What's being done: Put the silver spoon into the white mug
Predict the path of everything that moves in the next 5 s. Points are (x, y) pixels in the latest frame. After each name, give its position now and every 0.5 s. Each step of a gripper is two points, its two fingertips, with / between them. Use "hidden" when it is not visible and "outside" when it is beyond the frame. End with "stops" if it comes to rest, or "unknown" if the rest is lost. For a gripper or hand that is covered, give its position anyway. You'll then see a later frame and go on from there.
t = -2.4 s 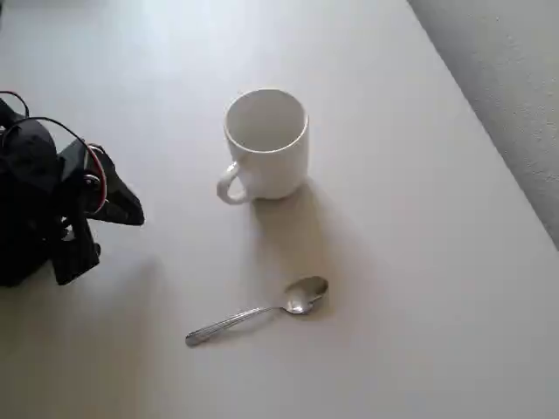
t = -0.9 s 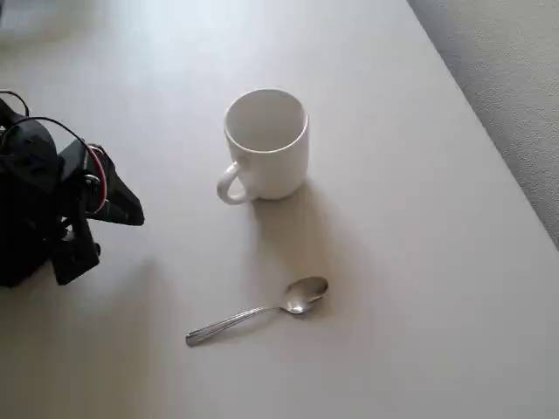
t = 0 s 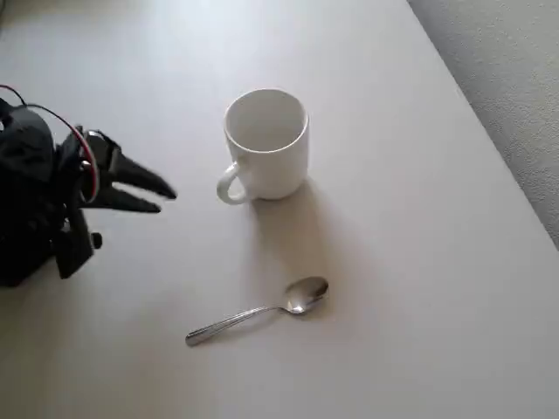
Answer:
silver spoon: (259, 311) (259, 311) (259, 311) (259, 311) (258, 311) (257, 311) (256, 309) (264, 251) (274, 179) (278, 138) (277, 133)
gripper: (164, 212)/(177, 200) (207, 241)/(244, 260) (246, 280)/(276, 315) (259, 308)/(287, 347) (261, 312)/(282, 341) (264, 313)/(266, 315) (264, 310)/(266, 313) (273, 265)/(275, 267) (285, 163)/(288, 163) (284, 134)/(287, 132) (281, 127)/(285, 124)

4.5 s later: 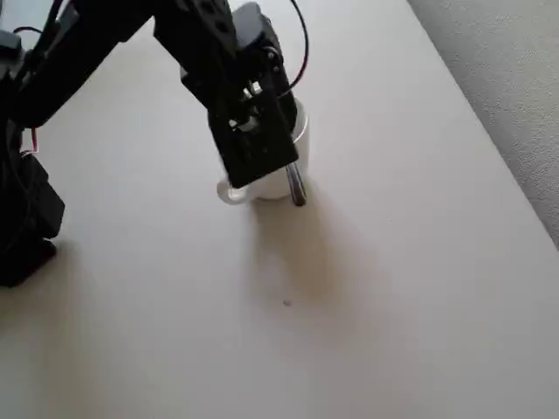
silver spoon: (278, 138) (277, 133) (278, 134) (278, 140) (279, 142) hidden (274, 159) stops
gripper: (284, 134)/(287, 132) (281, 127)/(285, 124) (278, 136)/(281, 134) (278, 146)/(281, 144) (278, 146)/(282, 144) (279, 148)/(305, 131) (184, 65)/(184, 65) (149, 192)/(149, 192) (151, 217)/(151, 217) (146, 203)/(146, 203) (146, 203)/(146, 203)

